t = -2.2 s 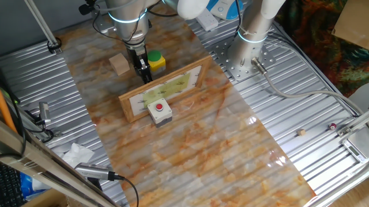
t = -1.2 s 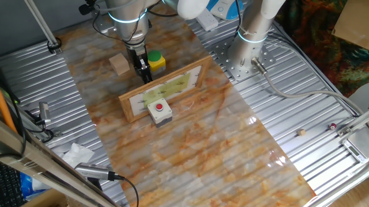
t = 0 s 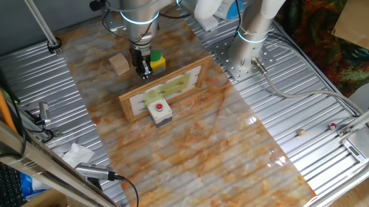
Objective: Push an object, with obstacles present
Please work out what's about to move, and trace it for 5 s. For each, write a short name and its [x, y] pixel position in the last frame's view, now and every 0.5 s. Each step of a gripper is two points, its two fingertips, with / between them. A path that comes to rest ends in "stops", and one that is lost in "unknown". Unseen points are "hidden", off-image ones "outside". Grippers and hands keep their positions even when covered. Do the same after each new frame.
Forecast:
gripper: [142, 78]/[139, 73] [140, 73]/[140, 73] [140, 69]/[140, 69] [138, 65]/[138, 65] [134, 58]/[134, 58] [131, 55]/[131, 55] [129, 54]/[129, 54] [125, 55]/[125, 55] stops

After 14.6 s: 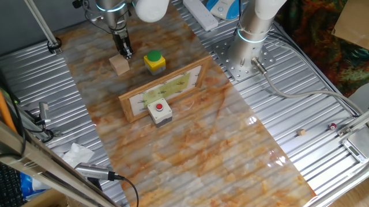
wooden cube block: [119, 64] [116, 66] [113, 68] [111, 69] [108, 70] [105, 71] [101, 73] [96, 75] [92, 77] [89, 78] [87, 79]
gripper: [126, 60]/[126, 60] [123, 61]/[123, 61] [119, 62]/[119, 62] [117, 64]/[117, 64] [116, 66]/[116, 66] [112, 67]/[112, 67] [108, 68]/[108, 68] [104, 70]/[104, 70] [100, 73]/[100, 73] [97, 75]/[97, 75] [96, 76]/[96, 76]

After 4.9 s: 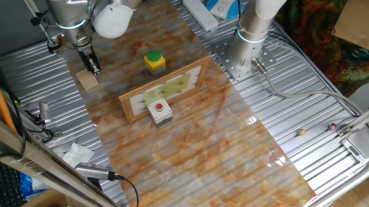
gripper: [96, 76]/[96, 76] [98, 73]/[98, 73] [97, 66]/[97, 66] [96, 66]/[96, 66] [95, 65]/[95, 65] [95, 62]/[95, 62] [92, 61]/[92, 61] [86, 65]/[86, 65] [84, 67]/[84, 67] [83, 71]/[83, 71] [83, 74]/[83, 74]

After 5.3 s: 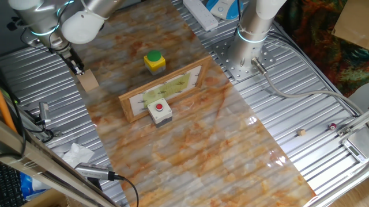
wooden cube block: [88, 81] [89, 83] [91, 87] [92, 89] [92, 89] [93, 90] [94, 92] [95, 93] [96, 95] [97, 98] [98, 102]
gripper: [83, 75]/[83, 75] [84, 79]/[84, 79] [85, 82]/[85, 82] [87, 83]/[87, 83] [91, 80]/[91, 80] [91, 81]/[91, 81] [93, 84]/[93, 84] [94, 86]/[94, 86] [94, 88]/[94, 88] [96, 90]/[96, 90] [96, 94]/[96, 94]

